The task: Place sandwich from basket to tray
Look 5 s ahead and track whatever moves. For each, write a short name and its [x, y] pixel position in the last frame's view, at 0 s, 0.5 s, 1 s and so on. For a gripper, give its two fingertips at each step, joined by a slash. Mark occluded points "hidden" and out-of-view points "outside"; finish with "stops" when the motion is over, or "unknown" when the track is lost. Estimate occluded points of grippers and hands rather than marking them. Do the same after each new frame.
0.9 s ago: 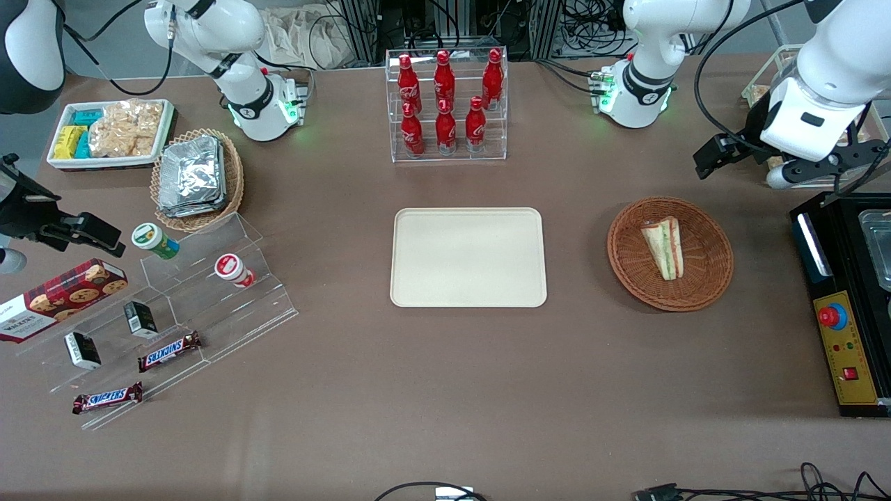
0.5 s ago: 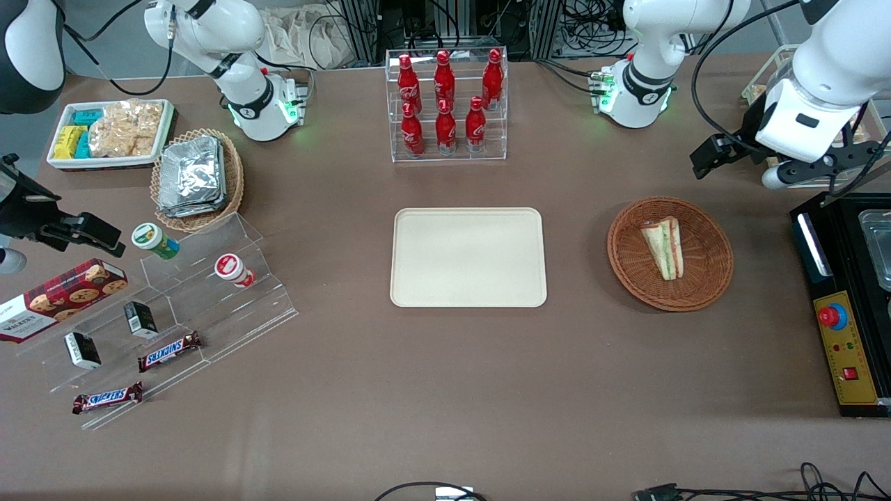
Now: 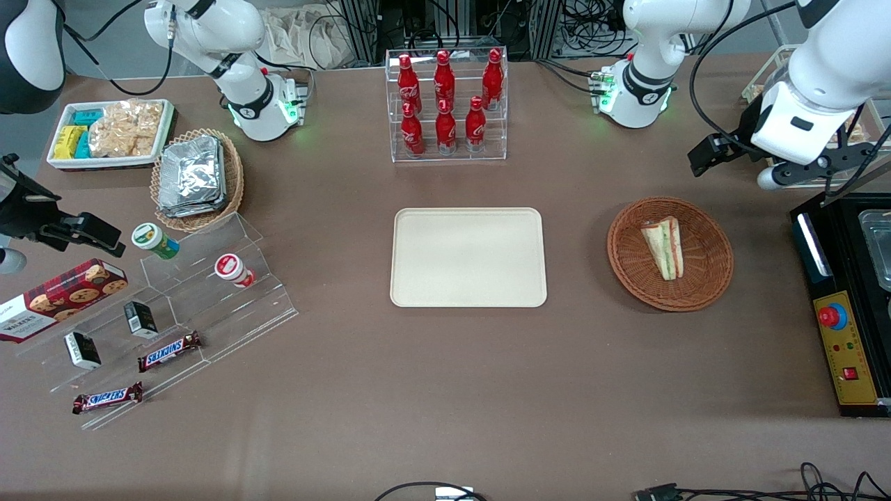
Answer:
wrapped triangular sandwich: [664, 248] [664, 248] [664, 248] [664, 248] [664, 248] [664, 248] [665, 249] [676, 242] [669, 223] [629, 204] [590, 184]
gripper: [697, 171]/[749, 157] [700, 160]/[748, 144] [693, 172]/[738, 156] [675, 220]/[714, 206] [657, 248]/[691, 235] [652, 249]/[684, 237] [660, 247]/[674, 242] [670, 245]/[676, 242] [714, 199]/[722, 196] [732, 169]/[742, 167] [599, 160]/[609, 159]

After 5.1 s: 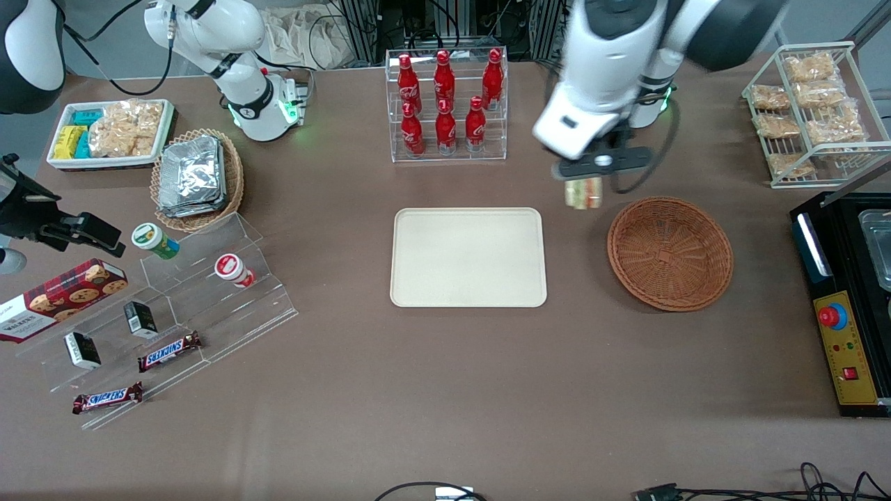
wrapped triangular sandwich: [583, 181] [537, 200] hidden hidden hidden [515, 250] hidden [515, 250] stops
gripper: [574, 161]/[584, 159] [521, 176]/[529, 175] [509, 217]/[515, 216] [517, 242]/[523, 242] [515, 244]/[521, 243] [504, 244]/[531, 242] [501, 248]/[538, 244] [531, 244]/[574, 235] [631, 211]/[682, 198] [715, 189]/[769, 177] [726, 184]/[781, 173]

